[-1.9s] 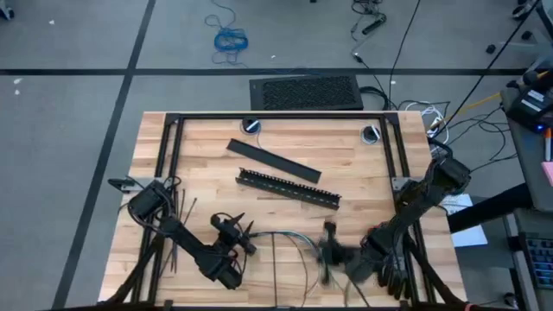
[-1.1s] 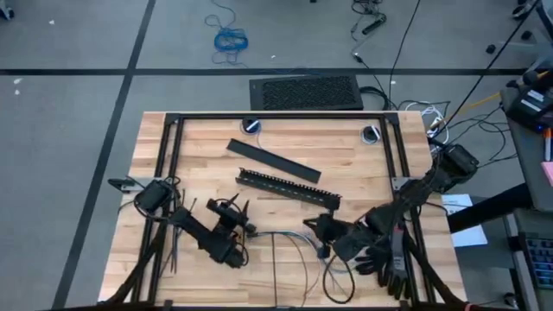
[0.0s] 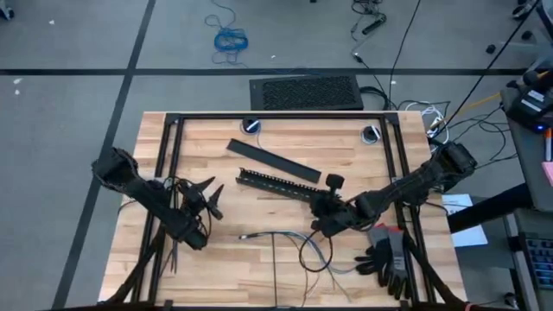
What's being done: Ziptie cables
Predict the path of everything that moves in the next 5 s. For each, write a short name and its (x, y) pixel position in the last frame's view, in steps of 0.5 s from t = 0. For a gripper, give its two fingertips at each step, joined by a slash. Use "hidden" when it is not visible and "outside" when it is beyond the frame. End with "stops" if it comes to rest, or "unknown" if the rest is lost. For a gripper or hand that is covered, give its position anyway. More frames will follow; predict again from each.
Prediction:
left gripper: (214, 177)/(224, 184) (240, 200)/(246, 210) (262, 206)/(265, 218) (260, 202)/(264, 214) (259, 199)/(262, 211) (260, 197)/(264, 208) (252, 189)/(258, 198) (240, 182)/(247, 189) (225, 185)/(232, 191) (207, 195)/(215, 201) (196, 200)/(206, 205)
right gripper: (309, 199)/(309, 201) (301, 211)/(301, 213) (302, 201)/(302, 204) (310, 202)/(310, 204) (319, 202)/(319, 205) (314, 191)/(314, 194) (310, 198)/(310, 200) (309, 215)/(310, 217) (309, 222)/(310, 223) (307, 215)/(308, 217) (302, 209)/(303, 211)

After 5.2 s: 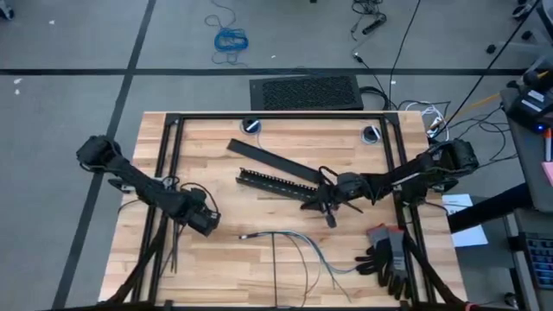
black zip tie: (178, 238) (178, 238) (178, 238) (178, 238) (178, 238) (179, 238) (188, 239) (197, 240) stops
left gripper: (194, 200)/(204, 205) (190, 198)/(200, 201) (189, 198)/(200, 201) (190, 199)/(199, 201) (192, 199)/(199, 201) (195, 199)/(198, 201) (203, 198)/(206, 199) (210, 197)/(214, 198) (207, 197)/(215, 199) (205, 199)/(215, 202) (205, 201)/(215, 205)
right gripper: (300, 207)/(301, 209) (301, 209)/(302, 211) (302, 210)/(302, 212) (302, 213)/(302, 215) (302, 213)/(302, 215) (302, 213)/(302, 215) (302, 214)/(303, 216) (303, 216)/(303, 217) (303, 218)/(304, 219) stops

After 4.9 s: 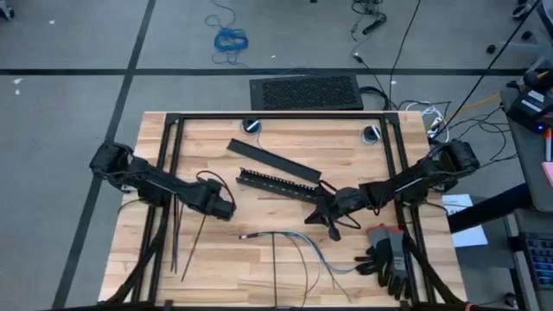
black zip tie: (197, 240) (197, 240) (197, 240) (197, 240) (197, 240) (197, 240) (198, 240) (201, 236) (216, 232) stops
left gripper: (205, 201)/(215, 205) (205, 201)/(215, 205) (205, 201)/(215, 205) (205, 201)/(215, 205) (206, 201)/(215, 204) (206, 200)/(213, 203) (210, 201)/(213, 202) (215, 199)/(220, 201) (225, 190)/(234, 193) (220, 190)/(230, 193) (215, 190)/(226, 193)

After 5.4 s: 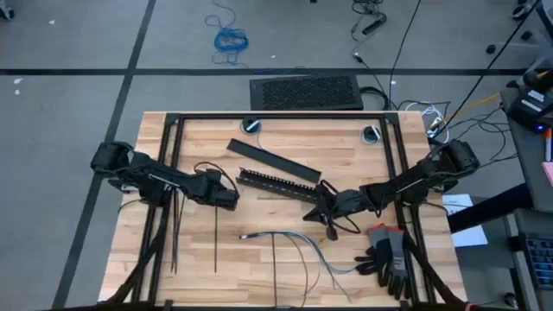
black zip tie: (216, 232) (216, 232) (216, 232) (213, 231) (203, 228) (206, 229) stops
left gripper: (211, 190)/(222, 193) (211, 190)/(222, 193) (212, 190)/(222, 193) (213, 191)/(220, 192) (216, 191)/(219, 192) (217, 191)/(220, 192) (223, 190)/(228, 191) stops

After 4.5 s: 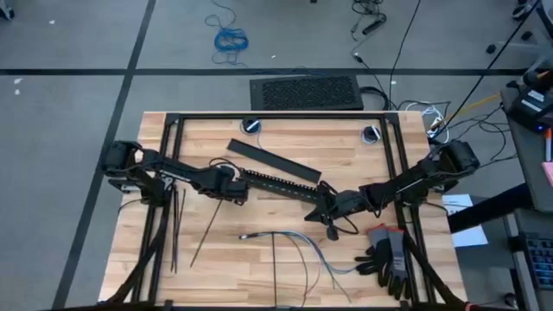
left gripper: (221, 191)/(230, 193) (222, 191)/(228, 193) (223, 191)/(228, 192) (224, 191)/(227, 192) (224, 191)/(227, 192) (225, 191)/(228, 192) (226, 191)/(230, 192) (227, 191)/(230, 192) (228, 191)/(233, 192) (223, 192)/(232, 193) (211, 195)/(219, 198)

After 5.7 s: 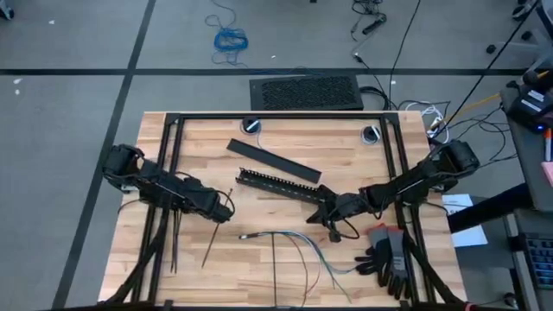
black zip tie: (178, 230) (178, 230) (178, 230) (182, 231) (193, 232) (202, 232) (202, 232) (203, 231) (205, 225) (195, 210) (187, 199)
left gripper: (194, 200)/(202, 204) (181, 200)/(189, 204) (180, 201)/(186, 205) (187, 202)/(191, 203) (204, 200)/(208, 201) (218, 198)/(222, 200) (217, 197)/(223, 200) (217, 197)/(222, 199) (219, 194)/(223, 195) (253, 199)/(255, 202) (280, 204)/(281, 207)

